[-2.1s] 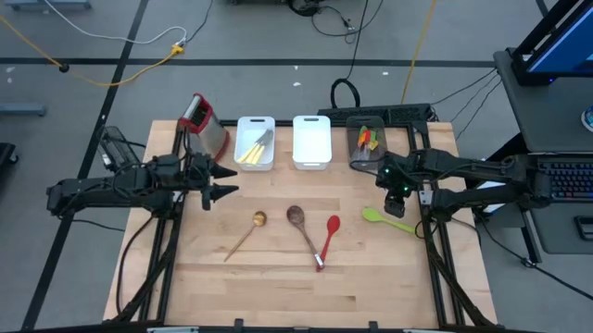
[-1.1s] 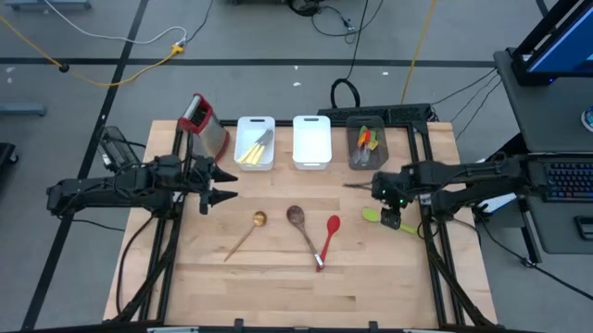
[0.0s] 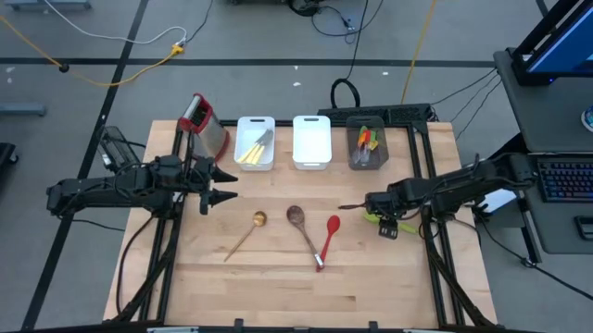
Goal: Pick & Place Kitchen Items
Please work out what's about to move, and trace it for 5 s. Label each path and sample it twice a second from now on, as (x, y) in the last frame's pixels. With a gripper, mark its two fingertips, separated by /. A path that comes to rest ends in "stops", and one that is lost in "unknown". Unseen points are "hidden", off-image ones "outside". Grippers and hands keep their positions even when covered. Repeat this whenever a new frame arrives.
green spoon: (387, 220) (387, 220) (387, 220) (387, 220) (384, 216) (361, 194) (339, 172) (321, 144) (314, 131) (311, 134) (311, 140)
robot's right gripper: (382, 225)/(385, 213) (383, 225)/(386, 214) (382, 222)/(384, 212) (380, 216)/(382, 212) (378, 214)/(379, 213) (353, 210)/(354, 209) (328, 170)/(328, 170) (313, 132)/(313, 133) (308, 124)/(308, 125) (306, 131)/(306, 132) (306, 135)/(307, 136)

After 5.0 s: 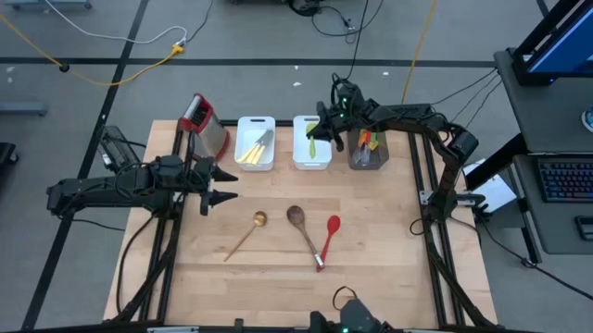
robot's right gripper: (306, 135)/(307, 136) (307, 139)/(307, 140) (306, 136)/(308, 139) (309, 137)/(311, 141) (302, 126)/(304, 130) (293, 146)/(294, 147) (306, 209)/(307, 208) (306, 213)/(307, 212) (302, 206)/(303, 204) (296, 199)/(297, 197) (293, 203)/(298, 199)

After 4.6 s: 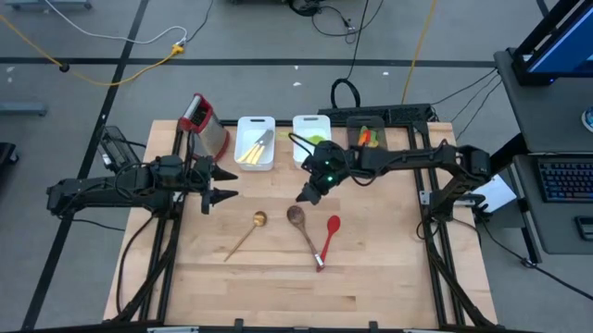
robot's right gripper: (296, 200)/(297, 198) (293, 200)/(300, 196) (288, 194)/(297, 191) (303, 213)/(314, 209) (307, 231)/(317, 224) (301, 233)/(311, 227) (291, 225)/(301, 219) (285, 221)/(293, 214) (298, 223)/(308, 214) (301, 238)/(311, 229) (298, 240)/(309, 231)

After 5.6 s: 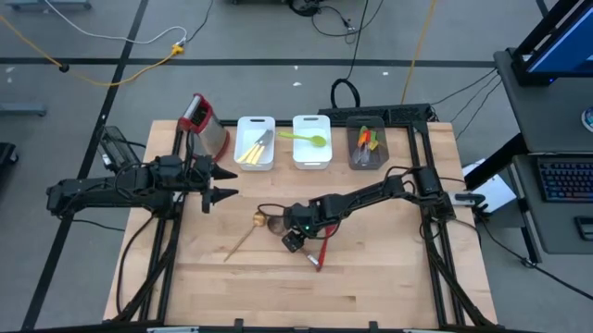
dark wooden spoon: (291, 239) (291, 239) (291, 239) (293, 236) (302, 228) (308, 224) (305, 222) (293, 210) (302, 174) (305, 157) (305, 146)
robot's right gripper: (292, 245)/(302, 237) (292, 245)/(302, 236) (294, 243)/(303, 234) (299, 234)/(309, 225) (309, 225)/(319, 216) (311, 222)/(314, 220) (304, 220)/(305, 219) (289, 211)/(290, 211) (296, 173)/(298, 173) (312, 143)/(313, 144) (303, 146)/(304, 147)

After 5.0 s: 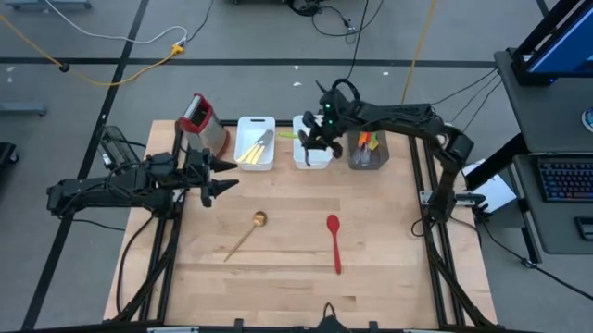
robot's right gripper: (303, 146)/(304, 147) (305, 138)/(306, 140) (306, 134)/(310, 139) (302, 129)/(305, 133) (301, 156)/(304, 157) (321, 193)/(323, 192) (338, 211)/(342, 210) (340, 221)/(350, 217) (336, 225)/(351, 221) (331, 234)/(345, 229) (329, 243)/(344, 239)

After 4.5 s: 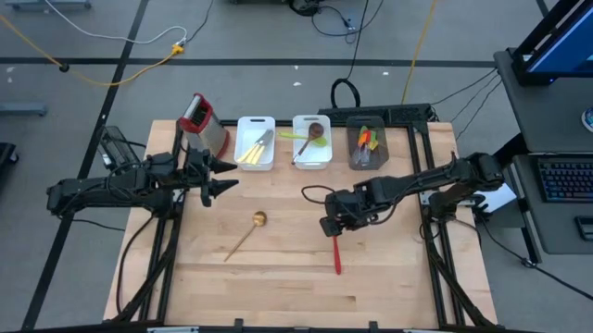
red spoon: (335, 241) (335, 241) (336, 242) (337, 242) (339, 233) (335, 221) (323, 207) (311, 193) (308, 170) (314, 147) (311, 146)
robot's right gripper: (331, 234)/(345, 229) (329, 243)/(344, 239) (332, 251)/(346, 246) (345, 241)/(348, 240) (345, 236)/(346, 236) (338, 227)/(339, 227) (319, 226)/(320, 226) (301, 197)/(301, 197) (305, 171)/(305, 172) (312, 145)/(313, 146) (311, 142)/(312, 143)

